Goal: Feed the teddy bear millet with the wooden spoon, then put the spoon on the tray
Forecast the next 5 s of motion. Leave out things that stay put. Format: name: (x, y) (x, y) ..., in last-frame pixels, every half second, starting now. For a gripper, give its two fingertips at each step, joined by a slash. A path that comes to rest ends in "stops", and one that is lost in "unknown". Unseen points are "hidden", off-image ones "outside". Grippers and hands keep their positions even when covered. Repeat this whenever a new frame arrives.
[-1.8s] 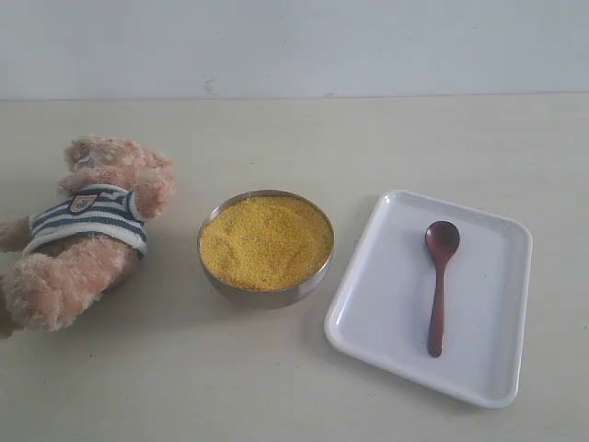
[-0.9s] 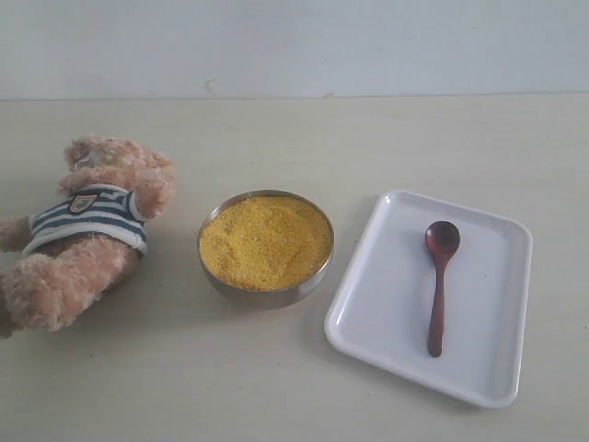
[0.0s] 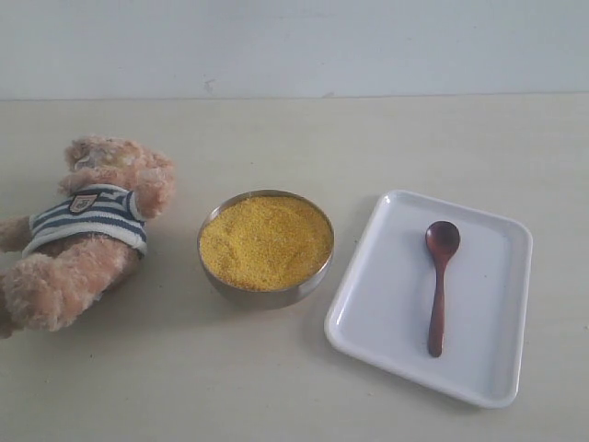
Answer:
dark wooden spoon: (441, 286) (441, 286) (441, 286) (441, 286) (441, 286) (441, 286) (441, 286) (441, 286) (440, 288) (456, 258) (473, 208)
right gripper: outside outside outside (456, 197)/(499, 196) (429, 280)/(475, 281) (425, 297)/(469, 298) (425, 308)/(468, 309) (424, 316)/(466, 316) (436, 319)/(455, 319) (459, 292)/(474, 290) (483, 245)/(498, 239)

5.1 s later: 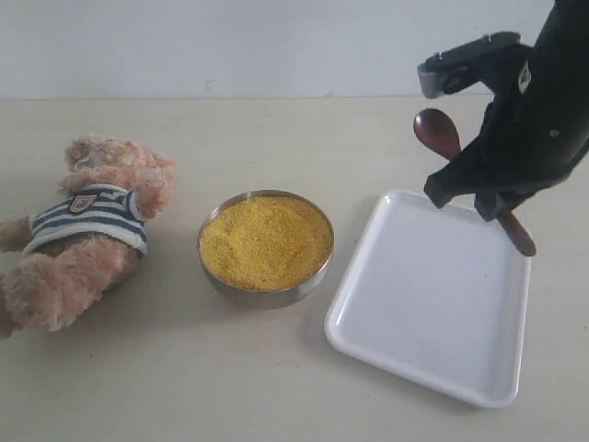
dark wooden spoon: (473, 181) (480, 134) hidden hidden hidden hidden hidden hidden (332, 235) (341, 233) (339, 240)
right gripper: (488, 218)/(502, 211) (469, 173)/(479, 162) (355, 185)/(358, 175) (356, 180)/(358, 169) (348, 206)/(348, 195) (344, 220)/(343, 209) (344, 229)/(341, 218) (342, 230)/(339, 219) (367, 234)/(364, 219) (378, 229)/(376, 214) (376, 242)/(375, 227)

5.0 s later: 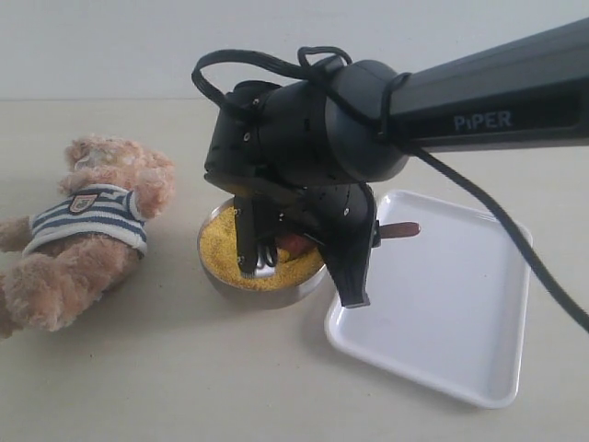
dark wooden spoon: (339, 240) (347, 235) (345, 246) (321, 227) stops
left gripper: outside outside outside outside outside outside (27, 153)/(0, 173) (57, 173)/(11, 193) (98, 214)/(27, 233) (97, 232)/(34, 244) (94, 237)/(42, 243)
right gripper: (375, 242)/(375, 227) (383, 243)/(385, 227) (380, 260)/(384, 243) (356, 245)/(363, 229) stops

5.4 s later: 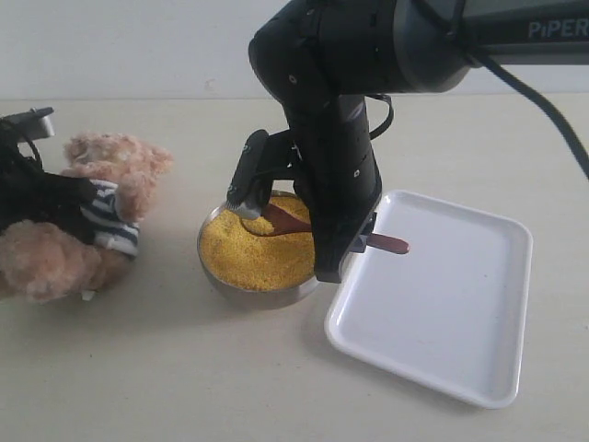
dark wooden spoon: (324, 228) (324, 228) (324, 228) (324, 228) (324, 228) (324, 228) (327, 221) (341, 192) (337, 193) (332, 200) (339, 189)
teddy bear in striped shirt: (79, 219) (75, 223) (72, 225) (72, 223) (70, 213) (68, 206) (68, 209) (80, 212) (80, 210) (83, 213) (91, 213)
left gripper: (91, 241)/(48, 241) (63, 222)/(18, 226) (63, 220)/(8, 227) (95, 239)/(26, 245) (91, 235)/(43, 234) (85, 234)/(55, 227) (82, 241)/(53, 232) (99, 244)/(70, 233) (100, 242)/(71, 231) (104, 244)/(75, 233) (112, 243)/(84, 232)
right gripper: (360, 248)/(366, 232) (360, 248)/(366, 232) (360, 248)/(366, 232) (360, 248)/(366, 232) (360, 248)/(366, 232) (360, 248)/(366, 232) (363, 241)/(369, 225) (376, 212)/(383, 197) (372, 211)/(379, 195) (367, 219)/(374, 203) (373, 209)/(380, 193)

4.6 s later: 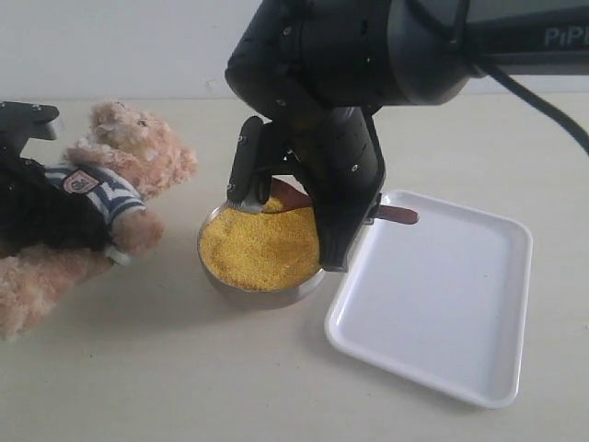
dark wooden spoon: (331, 202) (341, 186) (344, 180) (342, 184) (330, 170) (322, 164) (314, 156) (302, 146) (289, 137) (276, 135) (272, 132)
teddy bear in striped shirt: (84, 214) (93, 212) (100, 213) (109, 215) (112, 215) (112, 215) (112, 214) (113, 212) (114, 209) (120, 204) (126, 204)
left gripper: (105, 245)/(75, 234) (114, 243)/(86, 231) (121, 245)/(94, 232) (130, 247)/(104, 233) (133, 246)/(107, 232) (133, 246)/(107, 232) (134, 245)/(107, 232) (135, 243)/(108, 229) (137, 240)/(110, 226) (145, 232)/(119, 218) (153, 232)/(128, 218)
right gripper: (366, 221)/(373, 205) (375, 206)/(382, 190) (378, 200)/(386, 184) (378, 204)/(384, 188) (368, 191)/(375, 176) (361, 187)/(368, 171) (352, 182)/(359, 167) (339, 173)/(347, 159) (326, 167)/(334, 152) (314, 167)/(322, 152) (309, 164)/(317, 150)

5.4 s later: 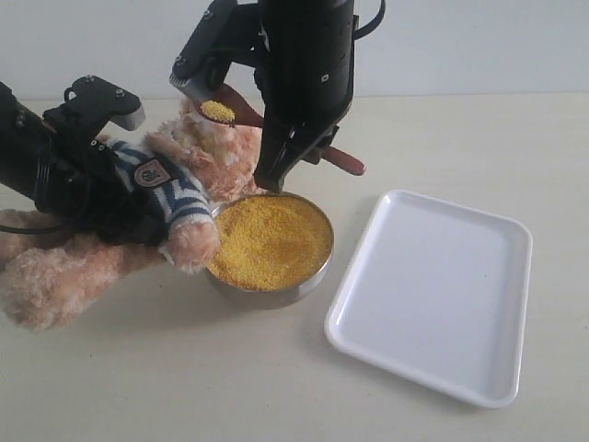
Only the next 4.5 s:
dark wooden spoon: (277, 128) (258, 137) (251, 125) (250, 124) (252, 120) (252, 109) (249, 93) (247, 76) (252, 67) (244, 70)
right gripper: (312, 160)/(320, 146) (291, 169)/(299, 154) (280, 157)/(289, 142) (280, 151)/(287, 137) (282, 144)/(289, 129) (283, 132)/(289, 116) (281, 116)/(287, 98) (280, 99)/(286, 81) (285, 90)/(291, 72) (279, 96)/(286, 78)

